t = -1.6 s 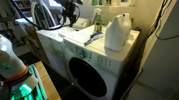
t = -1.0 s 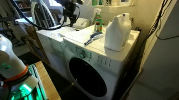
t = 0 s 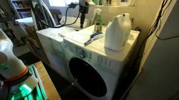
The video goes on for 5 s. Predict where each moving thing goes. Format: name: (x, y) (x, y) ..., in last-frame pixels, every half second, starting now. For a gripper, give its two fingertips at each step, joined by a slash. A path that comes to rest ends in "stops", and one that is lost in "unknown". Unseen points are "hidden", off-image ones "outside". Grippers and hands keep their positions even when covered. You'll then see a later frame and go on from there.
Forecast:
gripper: (82, 28)/(83, 25) (89, 30)/(92, 27) (91, 30)/(95, 27) (93, 31)/(97, 27) (97, 35)/(100, 31) (100, 36)/(103, 33) (101, 36)/(104, 33) (102, 37)/(105, 34) (102, 37)/(104, 35) (101, 37)/(104, 35) (100, 37)/(104, 34)

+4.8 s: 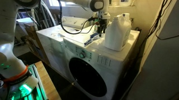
clear plastic cup: (102, 37) (102, 37) (102, 37) (102, 37) (102, 36) (102, 33) (101, 30) (98, 29) (96, 30) (96, 31) (97, 32)
gripper: (101, 37)/(104, 34) (99, 37)/(103, 34) (99, 38)/(103, 35) (100, 37)/(103, 35) (100, 38)/(103, 36) (101, 36)/(103, 34) (100, 30)/(102, 27) (95, 30)/(98, 26) (92, 33)/(95, 27) (93, 35)/(96, 29) (93, 35)/(96, 29)

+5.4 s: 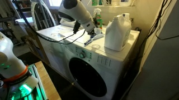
clear plastic cup: (98, 31) (99, 32) (100, 34) (99, 37) (99, 39) (99, 40) stops
gripper: (95, 34)/(97, 28) (97, 35)/(99, 29) (98, 36)/(100, 30) (98, 39)/(100, 33) (98, 40)/(100, 34) (98, 40)/(100, 35) (98, 41)/(100, 35) (98, 41)/(100, 35) (97, 42)/(100, 34) (96, 44)/(98, 36) (96, 44)/(98, 36)

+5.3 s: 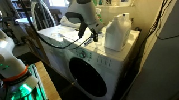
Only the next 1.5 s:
gripper: (97, 42)/(98, 33) (94, 33)/(93, 26) (91, 25)/(87, 20) (88, 25)/(83, 22)

